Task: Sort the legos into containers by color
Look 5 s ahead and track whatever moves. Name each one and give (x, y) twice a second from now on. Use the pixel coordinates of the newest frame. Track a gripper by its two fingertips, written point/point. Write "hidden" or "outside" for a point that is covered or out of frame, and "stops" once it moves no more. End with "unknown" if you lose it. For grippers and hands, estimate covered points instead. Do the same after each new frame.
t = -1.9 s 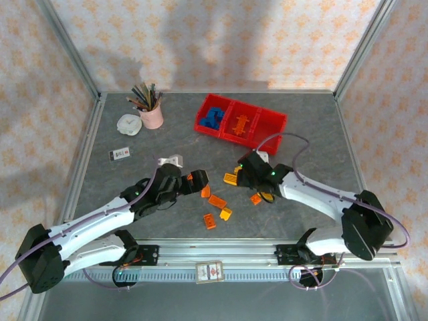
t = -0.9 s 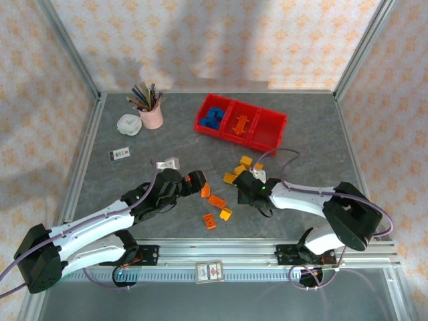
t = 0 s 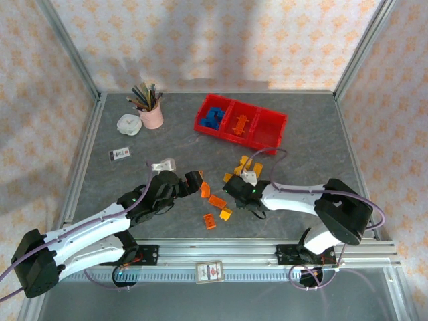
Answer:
robot's left gripper: (179, 183)/(198, 175) (176, 174)/(196, 167) (180, 164)/(201, 157) (178, 164)/(199, 157) (165, 177)/(185, 168) (155, 187)/(175, 177) (154, 189)/(174, 179) (154, 190)/(174, 180) (159, 182)/(180, 173) (171, 167)/(192, 159) (174, 166)/(195, 158)
robot's right gripper: (243, 198)/(250, 197) (239, 155)/(246, 156) (238, 120)/(247, 120) (232, 127)/(245, 127) (216, 163)/(231, 160) (200, 189)/(217, 183) (199, 192)/(213, 187) (204, 189)/(211, 187) (213, 159)/(220, 158) (225, 117)/(232, 118) (237, 111)/(249, 113)

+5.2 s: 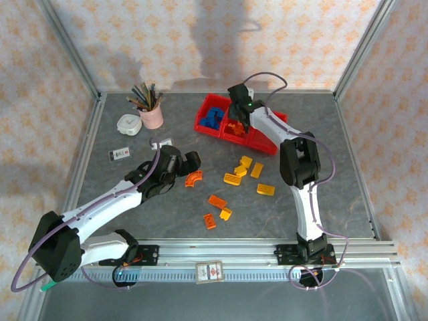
curved orange brick: (193, 178) (193, 178) (193, 178) hidden hidden hidden hidden hidden hidden (239, 116) (239, 116)
robot's left gripper: (174, 165)/(195, 157) (164, 170)/(184, 161) (152, 179)/(171, 169) (144, 183)/(163, 171) (139, 185)/(158, 172) (141, 185)/(160, 172) (152, 180)/(172, 169) (168, 171)/(188, 162) (170, 168)/(190, 159) (163, 175)/(182, 166) (158, 186)/(176, 176)
robot's right gripper: (234, 112)/(248, 114) (213, 142)/(230, 140) (196, 180)/(212, 172) (183, 186)/(201, 183) (184, 183)/(198, 182) (190, 182)/(197, 181) (214, 143)/(220, 143) (231, 113)/(239, 113) (226, 121)/(239, 122) (215, 157)/(231, 154) (208, 199)/(224, 189)

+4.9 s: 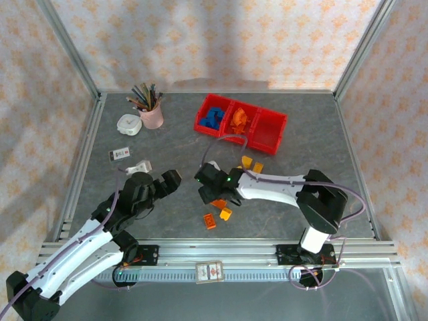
long orange brick: (217, 201) (218, 203) (219, 204) (217, 193) (228, 130) (235, 124) (238, 124) (239, 124) (239, 124) (239, 124) hidden
flat orange brick: (209, 221) (209, 221) (209, 221) (209, 221) (209, 221) (209, 221) (209, 221) (209, 221) (209, 222) (207, 203) (226, 139)
robot's left gripper: (158, 184)/(177, 174) (157, 187)/(175, 176) (157, 187)/(175, 177) (158, 188)/(177, 177) (168, 175)/(188, 165) (176, 166)/(195, 157) (165, 171)/(184, 162) (155, 187)/(173, 178) (154, 193)/(173, 185) (155, 191)/(174, 183) (165, 175)/(185, 167)
robot's right gripper: (207, 193)/(223, 184) (208, 205)/(223, 196) (211, 200)/(219, 196) (212, 187)/(218, 184) (226, 122)/(233, 123) (231, 109)/(244, 111) (212, 148)/(229, 146) (200, 205)/(216, 200) (203, 218)/(211, 215) (204, 197)/(211, 196) (225, 133)/(232, 134)

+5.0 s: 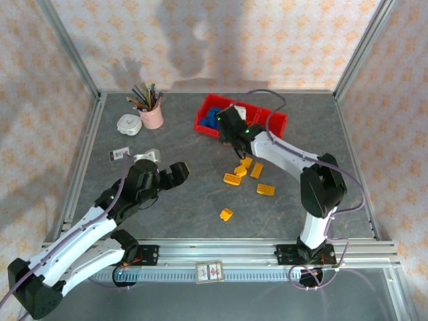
flat orange brick: (226, 139) hidden hidden (249, 120) stops
flat yellow brick: (257, 170) (257, 170) hidden hidden hidden hidden hidden hidden (265, 131) stops
robot's left gripper: (165, 175)/(185, 167) (173, 163)/(193, 156) (175, 162)/(195, 155) (180, 175)/(199, 170) (188, 179)/(207, 175) (188, 178)/(207, 174) (187, 178)/(206, 173) (194, 173)/(214, 169) (200, 167)/(220, 163) (201, 169)/(221, 166) (199, 180)/(219, 178)
robot's right gripper: (225, 132)/(232, 133) (240, 106)/(248, 108) (239, 114)/(253, 117) (254, 158)/(269, 162) (251, 170)/(265, 173) (252, 169)/(261, 171) (255, 168)/(261, 170) (265, 134)/(271, 137) (263, 122)/(274, 126) (266, 142)/(281, 147) (259, 177)/(279, 183)

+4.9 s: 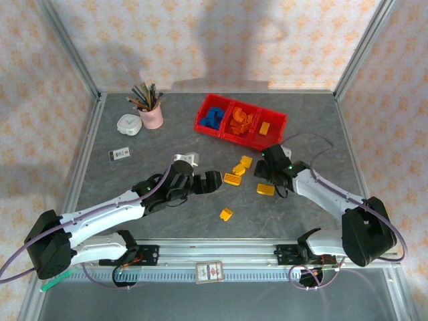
long yellow brick: (265, 190) hidden hidden hidden hidden hidden hidden (273, 127) stops
robot's left gripper: (200, 179)/(220, 177) (195, 182)/(215, 179) (195, 182)/(215, 179) (194, 181)/(215, 178) (201, 166)/(223, 163) (203, 161)/(225, 157) (198, 161)/(219, 158) (187, 170)/(207, 165) (182, 173)/(203, 168) stops
robot's right gripper: (261, 170)/(280, 176) (254, 188)/(276, 193) (256, 188)/(274, 192) (254, 177)/(268, 180) (265, 134)/(278, 139) (265, 118)/(282, 124) (252, 135)/(270, 140) (237, 155)/(255, 160) (234, 158)/(252, 163) (239, 158)/(250, 161) (240, 150)/(248, 152)

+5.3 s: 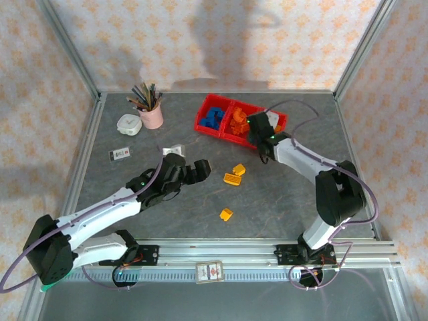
small rounded yellow brick: (239, 170) (239, 170) (239, 170) (239, 170) (239, 170) hidden hidden hidden (261, 133) (259, 139) (259, 139)
robot's left gripper: (186, 170)/(207, 165) (197, 164)/(218, 159) (196, 162)/(217, 157) (186, 169)/(206, 164) (183, 173)/(203, 168) (182, 173)/(203, 168) (183, 174)/(204, 168) (193, 168)/(213, 163) (205, 160)/(226, 156) (202, 160)/(223, 156) (187, 171)/(208, 166)
robot's right gripper: (254, 134)/(262, 137) (262, 128)/(273, 131) (247, 136)/(263, 139) (234, 160)/(251, 162) (228, 166)/(246, 171) (227, 164)/(241, 168) (232, 165)/(239, 166) (253, 136)/(260, 138) (262, 120)/(272, 124) (249, 130)/(264, 133) (230, 161)/(248, 161)

